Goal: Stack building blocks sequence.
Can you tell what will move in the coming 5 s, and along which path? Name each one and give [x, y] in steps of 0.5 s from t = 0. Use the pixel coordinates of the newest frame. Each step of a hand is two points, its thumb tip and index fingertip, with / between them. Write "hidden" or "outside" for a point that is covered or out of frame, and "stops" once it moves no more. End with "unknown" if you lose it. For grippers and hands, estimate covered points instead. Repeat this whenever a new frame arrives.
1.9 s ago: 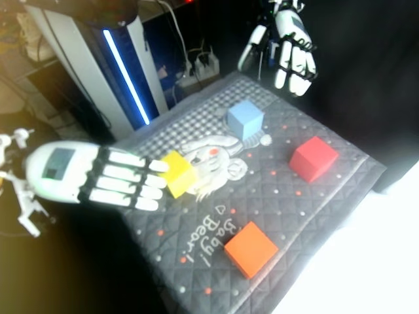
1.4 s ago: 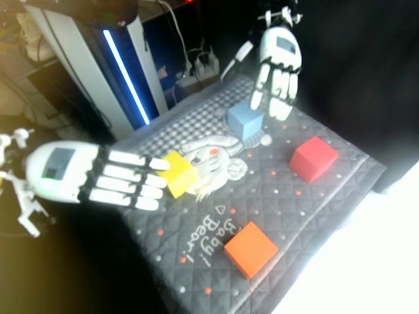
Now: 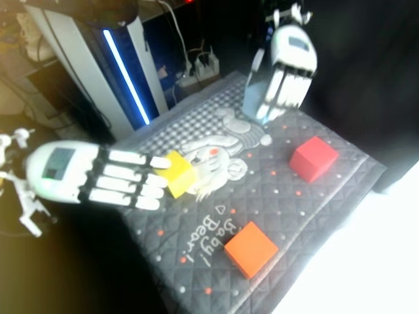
light blue cube: [260, 103] [303, 112] [313, 126] [318, 136] [318, 139] [319, 140] [317, 143] stops
left robot hand: [130, 166]/[171, 164] [129, 166]/[169, 167] [130, 166]/[171, 166] [131, 166]/[172, 166] [132, 166]/[172, 165] [132, 166]/[173, 164] [132, 165]/[173, 161] [132, 164]/[174, 159] [135, 151]/[175, 138] [142, 142]/[180, 123] [150, 151]/[188, 138]
right robot hand: [245, 94]/[259, 118] [282, 107]/[316, 128] [290, 121]/[326, 145] [296, 131]/[332, 158] [296, 133]/[332, 161] [297, 134]/[333, 162] [289, 131]/[343, 164] [281, 127]/[354, 161] [258, 98]/[329, 114] [236, 70]/[299, 70] [234, 69]/[296, 68]

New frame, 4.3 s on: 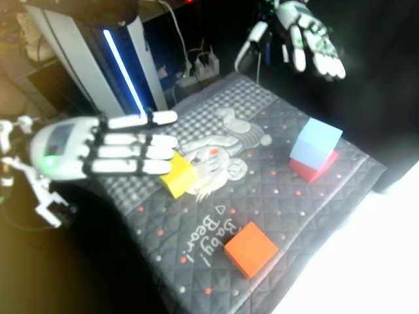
yellow cube: [175, 174] [175, 174] [175, 175] [174, 176] [175, 178] [178, 178] [182, 178] [184, 178] [184, 177] [182, 180] [180, 183]
left robot hand: [139, 139]/[177, 116] [147, 148]/[185, 132] [155, 156]/[193, 147] [161, 165]/[196, 160] [161, 167]/[192, 164] [162, 167]/[194, 163] [165, 168]/[199, 165] [168, 168]/[207, 164] [170, 168]/[217, 155] [168, 170]/[209, 160] [164, 174]/[198, 169]
right robot hand: [236, 71]/[301, 71] [235, 70]/[297, 69] [233, 69]/[293, 67] [232, 68]/[291, 66] [231, 70]/[291, 68] [231, 70]/[290, 68] [232, 71]/[290, 69] [232, 71]/[290, 70] [230, 71]/[287, 73] stops

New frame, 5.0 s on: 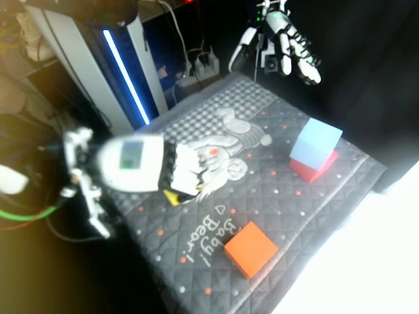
yellow cube: [180, 183] [210, 221] [231, 243] [238, 244] [244, 244] hidden hidden hidden [257, 247] stops
left robot hand: [164, 174]/[198, 169] [192, 205]/[243, 201] [211, 225]/[270, 222] [218, 228]/[272, 225] [225, 230]/[273, 227] [229, 232]/[275, 230] [232, 234]/[278, 232] [234, 235]/[287, 234] [232, 230]/[317, 233] [218, 208]/[299, 207] [161, 152]/[216, 130]
right robot hand: [230, 71]/[287, 74] [231, 72]/[287, 75] [231, 73]/[287, 75] [230, 72]/[287, 76] [230, 72]/[288, 76] [229, 72]/[287, 77] [229, 72]/[286, 77] [228, 71]/[285, 77] [228, 71]/[285, 77] [229, 71]/[287, 74] [233, 68]/[297, 61]

